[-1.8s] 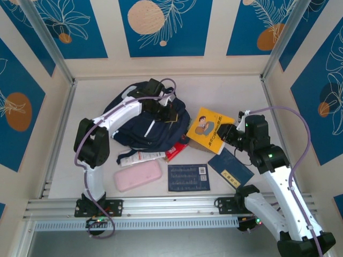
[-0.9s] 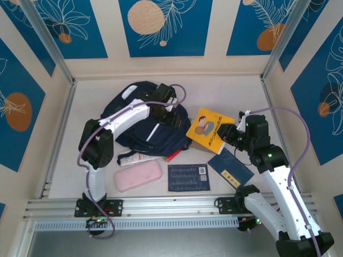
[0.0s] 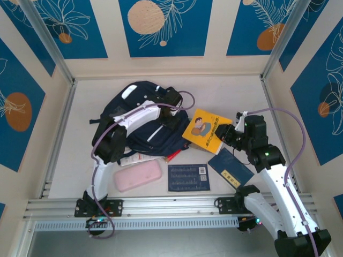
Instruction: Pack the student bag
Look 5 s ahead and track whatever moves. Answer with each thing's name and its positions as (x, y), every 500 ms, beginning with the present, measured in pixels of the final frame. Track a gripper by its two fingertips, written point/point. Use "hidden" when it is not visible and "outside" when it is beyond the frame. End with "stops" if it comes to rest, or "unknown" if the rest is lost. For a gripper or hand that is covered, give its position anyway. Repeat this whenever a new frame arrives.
navy backpack: (146, 119) (146, 119) (149, 118) (154, 117) (151, 113) (141, 108) (138, 110) stops
yellow picture book: (207, 132) (199, 129) (181, 121) (158, 116) (144, 115) (136, 115) hidden hidden hidden hidden hidden
brown glasses case: (205, 145) (205, 145) (205, 145) (205, 145) (205, 145) (205, 145) (205, 145) (205, 145) (205, 145) (209, 142) (211, 139)
light green notepad: hidden hidden (200, 129) hidden hidden (199, 130) (199, 130) (199, 130) (199, 130) (202, 126) (207, 122)
robot's left gripper: (166, 123)/(172, 126) (159, 109)/(159, 109) (150, 97)/(150, 97) (153, 93)/(153, 93) (151, 91)/(151, 91) (138, 84)/(138, 84) (140, 90)/(140, 90) (146, 95)/(146, 95) stops
robot's right gripper: (216, 129)/(218, 130) (211, 126)/(213, 128) (189, 119)/(191, 121) (167, 115)/(169, 116) (142, 109)/(147, 113) (142, 103)/(153, 105) (163, 117)/(174, 116) (172, 135)/(183, 129) (190, 142)/(207, 134) (195, 146)/(211, 139) (202, 131)/(214, 131)

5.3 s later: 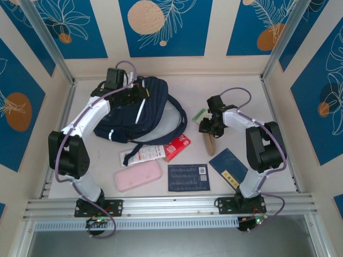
navy backpack: (140, 112) (140, 112) (142, 111) (145, 111) (148, 110) (153, 110) (158, 110) (159, 110) (152, 107) (145, 105) (144, 110)
yellow picture book: hidden hidden hidden hidden (138, 120) (143, 120) (150, 120) (150, 120) (145, 118) (139, 116) hidden
brown glasses case: (208, 139) (207, 140) (206, 136) (207, 127) (208, 118) (195, 113) (177, 110) hidden hidden hidden hidden
robot's left gripper: (148, 95)/(148, 95) (148, 95)/(148, 95) (148, 95)/(148, 95) (148, 95)/(148, 95) (148, 90)/(148, 90) (148, 87)/(148, 87) (149, 84)/(149, 84) (151, 83)/(151, 83) (151, 81)/(151, 81) (137, 78)/(137, 78) (137, 76)/(137, 76)
robot's right gripper: (203, 131)/(212, 132) (200, 139)/(210, 140) (202, 140)/(212, 141) (206, 135)/(211, 135) (210, 118)/(216, 119) (188, 111)/(193, 112) (169, 106)/(173, 109) (142, 104)/(146, 107) (133, 105)/(143, 111) (142, 96)/(154, 100) (171, 112)/(185, 113)

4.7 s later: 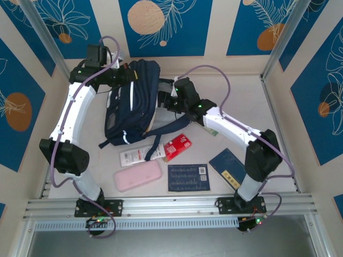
navy backpack: (143, 105) (144, 113) stops
navy book with barcodes: (189, 178) (189, 178) (188, 177) (188, 176) (187, 172) (187, 168) (187, 167) (190, 163) stops
robot's left gripper: (135, 77)/(135, 77) (142, 85)/(147, 83) (156, 113)/(166, 114) (168, 154)/(177, 157) (170, 157)/(178, 160) (171, 161)/(179, 164) (172, 162)/(180, 164) (173, 163)/(181, 166) (174, 163)/(181, 166) (176, 165)/(183, 168) (176, 165)/(183, 168)
robot's right gripper: (151, 99)/(165, 102) (181, 130)/(195, 130) (198, 171)/(198, 171) (201, 189)/(201, 189) (203, 168)/(207, 169) (202, 173)/(205, 174) (201, 171)/(206, 173) (203, 157)/(211, 161) (200, 163)/(207, 168) (196, 161)/(202, 166) (195, 160)/(200, 165)

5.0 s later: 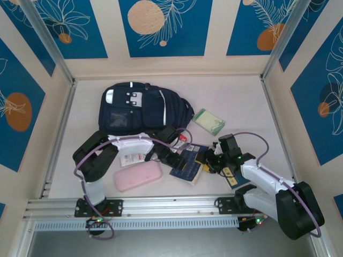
navy book with barcodes: (189, 163) (189, 161) (188, 158) (184, 150) (183, 149) (176, 125) (180, 118) (188, 116) (195, 118) (202, 132) (205, 135)
robot's left gripper: (176, 165)/(183, 168) (176, 166)/(183, 169) (175, 161)/(183, 164) (168, 142)/(178, 144) (176, 146)/(177, 146) (170, 125)/(171, 125) (166, 115)/(166, 115) (163, 114)/(163, 114) (155, 112)/(167, 109) (160, 106)/(169, 104) (165, 108)/(172, 107)
robot's right gripper: (195, 160)/(200, 165) (192, 155)/(197, 162) (198, 160)/(199, 161) (193, 150)/(193, 150) (192, 151)/(192, 150) (193, 138)/(192, 138) (183, 127)/(181, 128) (182, 118)/(182, 119) (206, 124)/(207, 124) (209, 136)/(210, 137) (212, 138)/(213, 139)

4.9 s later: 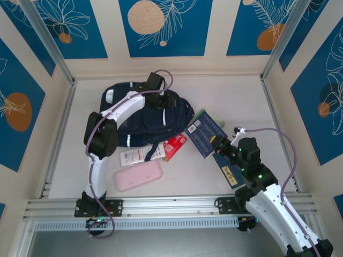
navy backpack: (144, 115) (144, 115) (144, 115) (145, 115) (150, 116) (156, 117) (162, 117) (166, 117) (164, 115) (158, 114) (153, 115)
red packet: (172, 147) (172, 147) (172, 147) (172, 147) (174, 155) (174, 159) (174, 161) stops
pink pencil case: (138, 176) (138, 176) (138, 176) (138, 176) (136, 179) (135, 180) stops
robot's left gripper: (165, 107)/(173, 105) (161, 108)/(169, 107) (166, 108)/(173, 107) (170, 109)/(170, 109) (160, 102)/(160, 102) (158, 104)/(158, 104) (159, 93)/(159, 93) (161, 93)/(161, 93) (152, 86)/(152, 86) (149, 85)/(149, 85) (155, 101)/(162, 101)
robot's right gripper: (212, 138)/(213, 138) (211, 138)/(212, 138) (210, 138)/(211, 139) (211, 137)/(212, 138) (210, 132)/(211, 133) (195, 128)/(196, 129) (182, 118)/(183, 119) (164, 115)/(165, 115) (153, 114)/(163, 118) (189, 122)/(197, 124) (219, 152)/(230, 158)

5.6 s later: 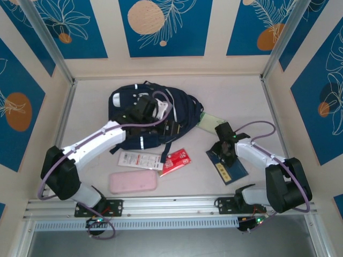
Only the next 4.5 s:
blue book with yellow label: (227, 164) (212, 158) (212, 158) (208, 161) (205, 162) (199, 161) (197, 161) stops
robot's left gripper: (170, 127)/(178, 129) (182, 142)/(189, 144) (192, 155)/(198, 157) (196, 153)/(202, 155) (193, 150)/(200, 152) (186, 153)/(193, 153) (185, 155)/(192, 155) stops
robot's right gripper: (214, 154)/(225, 162) (201, 139)/(211, 148) (216, 145)/(228, 156) (209, 150)/(222, 161) (208, 154)/(219, 163) (202, 158)/(212, 165) (201, 156)/(209, 163) (198, 150)/(204, 156) (204, 160)/(212, 167) (199, 159)/(207, 165)

